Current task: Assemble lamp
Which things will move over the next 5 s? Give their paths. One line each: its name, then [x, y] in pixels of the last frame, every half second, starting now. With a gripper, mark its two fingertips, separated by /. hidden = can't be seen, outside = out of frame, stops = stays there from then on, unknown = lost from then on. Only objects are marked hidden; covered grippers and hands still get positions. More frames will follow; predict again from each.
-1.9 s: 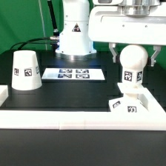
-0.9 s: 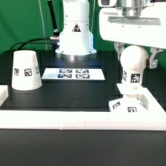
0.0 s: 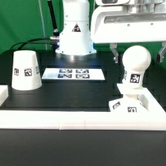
gripper: [122, 62]/[155, 61] [124, 63]/[151, 59] [129, 65]/[145, 59] [132, 67]/[139, 60] [133, 67]/[135, 61] [129, 67]/[135, 62] [124, 66]/[139, 63] [121, 65]/[145, 64] [120, 64]/[147, 66] [122, 63]/[148, 67] [127, 62]/[148, 67]

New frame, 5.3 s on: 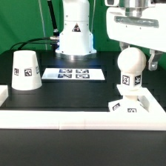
white lamp bulb: [132, 67] [132, 68] [134, 68] [135, 68] [135, 68] [133, 68] [132, 68] [133, 68] [133, 68] [134, 68] [137, 68]
gripper: [129, 62]/[149, 68] [124, 63]/[153, 69] [122, 65]/[154, 67] [122, 67]/[152, 64] [124, 68]/[147, 62] [130, 70]/[142, 62] [132, 70]/[139, 63] [131, 70]/[139, 63] [125, 69]/[145, 65] [123, 67]/[148, 66] [124, 66]/[151, 67]

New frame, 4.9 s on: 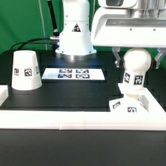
white lamp bulb: [136, 68] [138, 67] [141, 68] [144, 68] [128, 68] [128, 69] [127, 69] [129, 69] [131, 69] [129, 69] [127, 69]
white lamp base: [130, 104] [131, 103] [132, 103] [133, 103] [127, 106] [124, 106] [124, 107] [124, 106] [125, 106] [124, 105] [124, 105]
gripper: [123, 66]/[151, 67] [125, 65]/[153, 68] [127, 64]/[152, 69] [134, 64]/[151, 69] [143, 63]/[154, 69] [134, 65]/[153, 71] [129, 66]/[157, 70] [121, 68]/[154, 69] [117, 70]/[148, 66] [117, 70]/[143, 65] [119, 72]/[136, 65]

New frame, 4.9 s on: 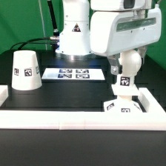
white lamp bulb: [127, 68] [126, 69] [126, 69] [129, 68] [132, 68] [133, 68] [132, 68] [134, 68] [133, 68] [131, 69] [130, 69]
white lamp base: [124, 105] [124, 105] [124, 105] [126, 105] [129, 105] [130, 105] [130, 105] [128, 104] [127, 104] stops
gripper: [118, 72]/[137, 65] [122, 73]/[132, 65] [124, 72]/[134, 66] [122, 71]/[139, 67] [121, 70]/[145, 68] [119, 68]/[147, 69] [118, 67]/[146, 70] [123, 67]/[145, 72] [126, 66]/[148, 72] [122, 57]/[149, 61] [117, 50]/[148, 53]

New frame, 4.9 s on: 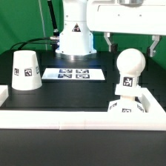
gripper: [116, 51]/[147, 54] [117, 51]/[148, 54] [109, 55]/[140, 56] [103, 55]/[133, 55] [97, 53]/[126, 53] [75, 57]/[102, 57] [73, 57]/[101, 58] [62, 57]/[87, 58] [36, 53]/[61, 54] [31, 51]/[56, 51] [26, 54]/[51, 54]

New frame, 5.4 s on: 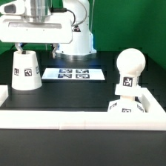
white lamp shade: [26, 71] [26, 71] [26, 69] [32, 68] [48, 60] [64, 52] [66, 52] [82, 44] [97, 35] [110, 27] [123, 19]
gripper: [25, 57]/[49, 58] [29, 60]/[45, 60] [37, 60]/[38, 60] [39, 60]/[41, 60] [59, 50]/[61, 50] [78, 41]/[80, 41] [79, 42]/[80, 42] [95, 33]/[97, 33] [113, 15]/[115, 15] [114, 15]/[116, 15] [137, 5]/[139, 5]

